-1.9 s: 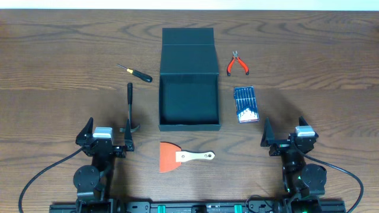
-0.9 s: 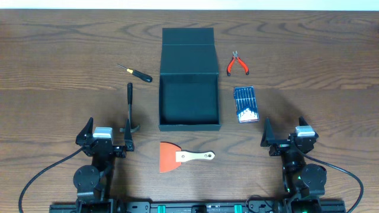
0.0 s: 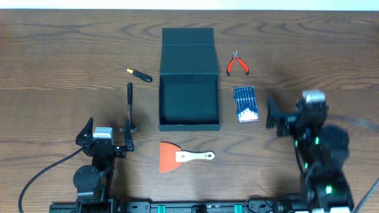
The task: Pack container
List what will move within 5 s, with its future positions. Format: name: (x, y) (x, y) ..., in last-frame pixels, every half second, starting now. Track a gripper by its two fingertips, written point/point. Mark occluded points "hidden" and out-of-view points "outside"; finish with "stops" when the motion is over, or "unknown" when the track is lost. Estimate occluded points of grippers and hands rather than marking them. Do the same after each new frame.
robot's right gripper: (268, 95)/(302, 91) (257, 56)/(287, 56) (251, 55)/(279, 58) (249, 52)/(275, 61) (245, 60)/(265, 66) (243, 62)/(265, 64) (242, 70)/(261, 68) (236, 70)/(252, 68) (240, 71)/(250, 70) (245, 70)/(245, 70) (246, 73)/(246, 73)

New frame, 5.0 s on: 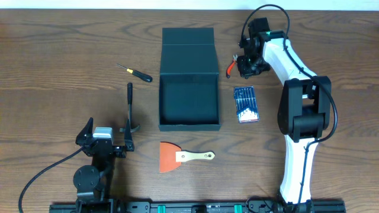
red-handled pliers: (237, 67) (227, 60) (217, 54) (178, 80) (181, 93) (181, 98) (183, 104) (184, 108) stops
robot's right gripper: (246, 73)/(246, 73) (247, 60)/(247, 60) (227, 60)/(228, 60) (190, 79)/(191, 79) (194, 90)/(195, 89) (193, 95)/(194, 95) (193, 99)/(193, 99) (193, 104)/(196, 98) (190, 99)/(202, 81) (215, 89)/(242, 69) (233, 111)/(263, 101)

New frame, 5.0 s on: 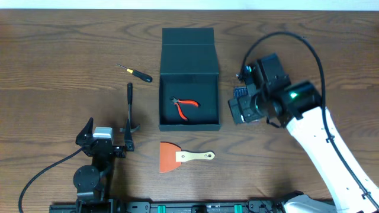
robot's right gripper: (233, 111)/(263, 101) (238, 106)/(268, 107) (238, 105)/(265, 107) (245, 93)/(272, 95) (240, 101)/(265, 101) (239, 103)/(262, 101) (236, 104)/(261, 102) (236, 102)/(260, 99) (236, 101)/(259, 99) (237, 104)/(257, 102) (238, 103)/(256, 102)

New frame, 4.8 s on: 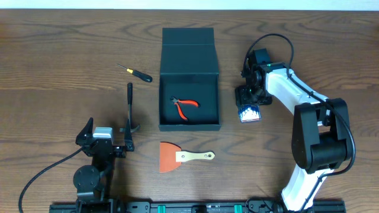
blue precision screwdriver set: (248, 104) (247, 101) (238, 91) (223, 76) (208, 87) (194, 97) (192, 103) (191, 106) stops
robot's right gripper: (239, 104)/(256, 102) (238, 103)/(255, 102) (237, 83)/(255, 82) (210, 77)/(227, 71) (186, 93)/(197, 78) (187, 104)/(197, 89) (185, 113)/(194, 97) (185, 115)/(196, 93) (182, 99)/(197, 73) (196, 128)/(205, 99) (198, 164)/(201, 135)

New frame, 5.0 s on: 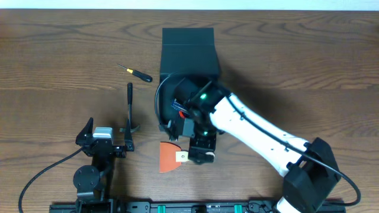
orange scraper with wooden handle: (185, 157) (185, 157) (185, 157) (185, 157) (185, 157) (185, 157) (182, 153) (175, 146) (169, 136) (164, 114) (170, 96)
robot's right gripper: (198, 164)/(201, 135) (197, 169)/(201, 142) (193, 170)/(196, 145) (194, 171)/(197, 145) (194, 169)/(197, 144) (196, 169)/(199, 146) (198, 158)/(198, 157) (195, 155)/(195, 153) (183, 143)/(184, 141) (174, 121)/(175, 119) (190, 103)/(191, 102)

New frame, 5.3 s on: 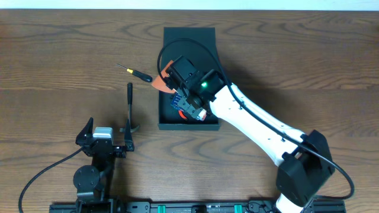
orange scraper with wooden handle: (178, 87) (181, 94) (185, 100) stops
robot's left gripper: (95, 117)/(128, 120) (95, 118)/(128, 121) (95, 118)/(128, 121) (95, 117)/(128, 121) (95, 117)/(128, 120) (95, 117)/(128, 120) (95, 117)/(128, 120) (95, 117)/(128, 120) (95, 117)/(128, 120) (98, 121)/(129, 123) (92, 104)/(126, 106)
robot's right gripper: (193, 101)/(195, 99) (196, 109)/(198, 107) (198, 112)/(200, 110) (189, 119)/(210, 102) (188, 102)/(214, 83) (224, 120)/(256, 99) (248, 142)/(282, 126) (249, 143)/(282, 128) (249, 144)/(282, 129) (251, 151)/(284, 135) (253, 156)/(285, 140)

